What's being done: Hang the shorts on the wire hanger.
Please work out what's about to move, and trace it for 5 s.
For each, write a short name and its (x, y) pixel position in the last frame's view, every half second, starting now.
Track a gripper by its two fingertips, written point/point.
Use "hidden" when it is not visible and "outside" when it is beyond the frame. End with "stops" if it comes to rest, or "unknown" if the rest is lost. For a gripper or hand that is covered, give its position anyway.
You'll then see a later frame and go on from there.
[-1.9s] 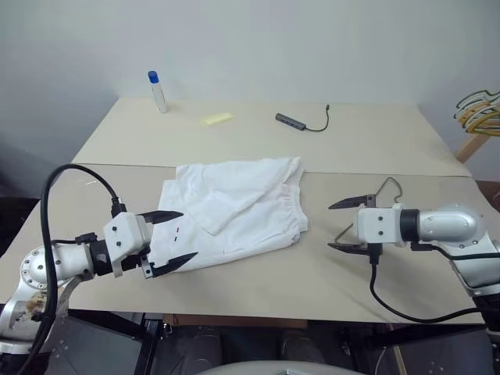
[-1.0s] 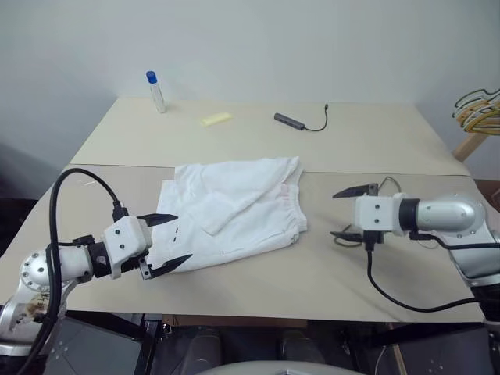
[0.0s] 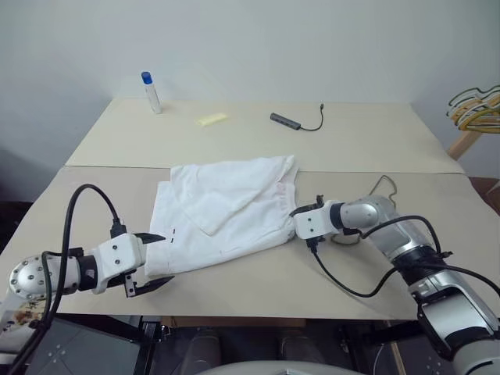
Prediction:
white shorts: (223, 212) (223, 212) (223, 211) (221, 176) (214, 88) (219, 120) (217, 190) (216, 223) (217, 230) (217, 230) (213, 232)
green wire hanger: (377, 216) (377, 216) (377, 216) (376, 214) (372, 211) (357, 202) (366, 208) (370, 211) (372, 213) stops
left gripper: (166, 238)/(174, 277) (166, 241)/(174, 277) (165, 253)/(169, 268) (149, 201)/(151, 206) (111, 59)/(114, 63) (112, 120)/(113, 123) (128, 243)/(129, 247) (138, 290)/(136, 304) (145, 262)/(141, 309) (166, 226)/(169, 269) (168, 225)/(171, 267)
right gripper: (289, 215)/(294, 234) (292, 221)/(294, 228) (292, 223)/(294, 227) (299, 179)/(300, 184) (312, 69)/(313, 74) (303, 102)/(303, 107) (298, 201)/(299, 205) (296, 241)/(300, 252) (305, 228)/(317, 260) (325, 225)/(340, 233) (341, 224)/(359, 230)

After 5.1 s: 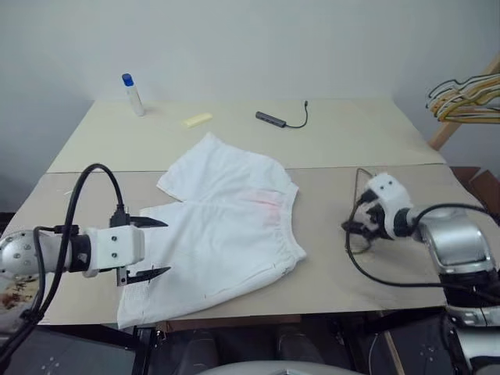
green wire hanger: (377, 213) (377, 212) (377, 210) (377, 210) (340, 177) (303, 144) (266, 114) (263, 114) (251, 112) (227, 107) (203, 102)
left gripper: (168, 225)/(171, 267) (187, 213)/(194, 257) (192, 213)/(197, 258) (197, 210)/(202, 255) (211, 184)/(225, 212) (225, 157)/(248, 169) (234, 134)/(262, 130) (242, 125)/(252, 124) (229, 121)/(232, 123) (190, 120)/(194, 123) (151, 120)/(155, 123)
right gripper: (344, 224)/(363, 229) (344, 216)/(367, 216) (352, 209)/(370, 209) (357, 213)/(362, 214) (330, 195)/(333, 196) (302, 176)/(304, 179) (276, 162)/(277, 166) (276, 160)/(275, 163) (276, 167)/(276, 174) (277, 185)/(280, 201) (278, 203)/(284, 227)

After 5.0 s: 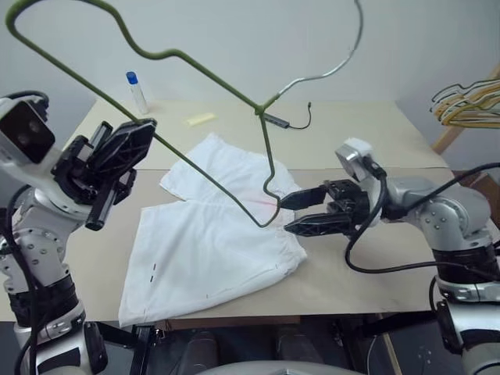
white shorts: (215, 231) (215, 231) (215, 231) (215, 231) (215, 231) (212, 232) (207, 234) (209, 233) (209, 232) (213, 230) (225, 227)
green wire hanger: (203, 102) (209, 103) (215, 105) (215, 109) (278, 117) (354, 211) (354, 234) (341, 231) (325, 225) (314, 215) (322, 199)
left gripper: (151, 120)/(155, 123) (158, 120)/(163, 124) (165, 123)/(170, 126) (169, 119)/(172, 131) (198, 182)/(212, 214) (215, 191)/(226, 228) (218, 198)/(229, 235) (219, 198)/(231, 235) (220, 198)/(231, 234) (221, 200)/(234, 237) (223, 201)/(236, 237)
right gripper: (278, 203)/(284, 227) (266, 206)/(270, 224) (256, 212)/(256, 222) (252, 217)/(253, 220) (287, 202)/(287, 205) (365, 255)/(365, 259) (362, 278)/(363, 281) (351, 274)/(351, 277) (342, 269)/(343, 272) (330, 254)/(331, 257) (328, 237)/(329, 240)

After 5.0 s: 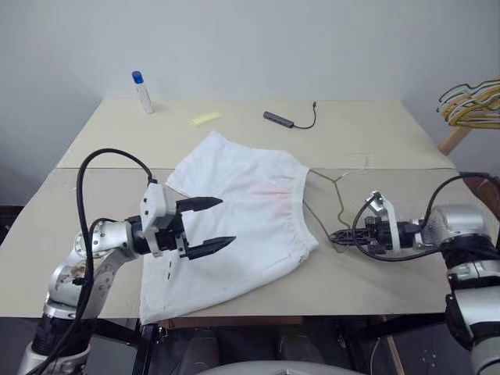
white shorts: (225, 227) (220, 229) (214, 232) (212, 235) (210, 238) (208, 240) (205, 241) (202, 242) (203, 244) (215, 242) (226, 235)
green wire hanger: (322, 199) (281, 179) (247, 170) (237, 182) (228, 193) (224, 193) (219, 186) stops
left gripper: (223, 201)/(236, 237) (189, 142)/(209, 186) (164, 113)/(186, 159) (172, 145)/(188, 175) (180, 176)/(191, 192) (180, 180)/(191, 193) (177, 175)/(188, 187) (175, 172)/(187, 184) (172, 172)/(184, 184) (168, 176)/(180, 189) (171, 172)/(182, 184)
right gripper: (328, 237)/(329, 240) (308, 221)/(308, 224) (288, 212)/(289, 216) (282, 216)/(283, 220) (277, 220)/(278, 223) (279, 206)/(277, 220) (288, 200)/(280, 223) (285, 223)/(275, 242) (279, 230)/(278, 236) (290, 219)/(291, 221) (297, 182)/(294, 189)

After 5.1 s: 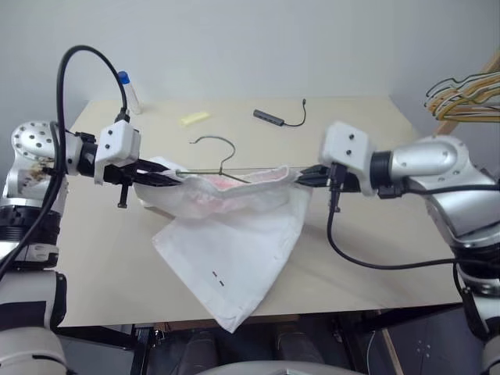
white shorts: (228, 233) (227, 232) (229, 233) (229, 234) (228, 234) (227, 233) (227, 232) (227, 232) (228, 232) (238, 224) (291, 213)
green wire hanger: (217, 184) (218, 180) (217, 180) (213, 186) (215, 187) (218, 187) (222, 187) (220, 186) (221, 187) (245, 173) (330, 157)
left gripper: (172, 170)/(183, 183) (173, 166)/(183, 177) (173, 166)/(183, 178) (168, 172)/(178, 184) (169, 173)/(179, 185) (173, 174)/(183, 186) (177, 175)/(187, 186) (174, 173)/(184, 184) (178, 172)/(186, 185) (172, 138)/(181, 167) (163, 103)/(180, 147)
right gripper: (298, 173)/(295, 181) (284, 175)/(281, 183) (270, 179)/(269, 199) (290, 185)/(286, 203) (287, 190)/(284, 206) (278, 185)/(275, 195) (268, 179)/(266, 185) (270, 182)/(268, 197) (265, 187)/(258, 202) (285, 186)/(279, 195) (353, 183)/(351, 188)

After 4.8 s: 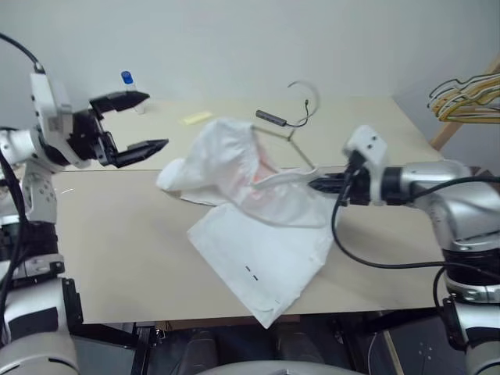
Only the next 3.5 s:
white shorts: (254, 213) (348, 215) (437, 195) (450, 205) (454, 208) (450, 210) (449, 212) (447, 219)
green wire hanger: (280, 153) (406, 162) hidden hidden hidden hidden hidden hidden
left gripper: (150, 95)/(169, 141) (183, 115)/(198, 157) (194, 116)/(209, 160) (196, 115)/(213, 163) (193, 111)/(210, 161) (192, 110)/(208, 162) (184, 115)/(202, 163) (154, 134)/(180, 166)
right gripper: (311, 180)/(308, 185) (417, 187)/(416, 192) outside outside outside outside outside (393, 84)/(436, 66)

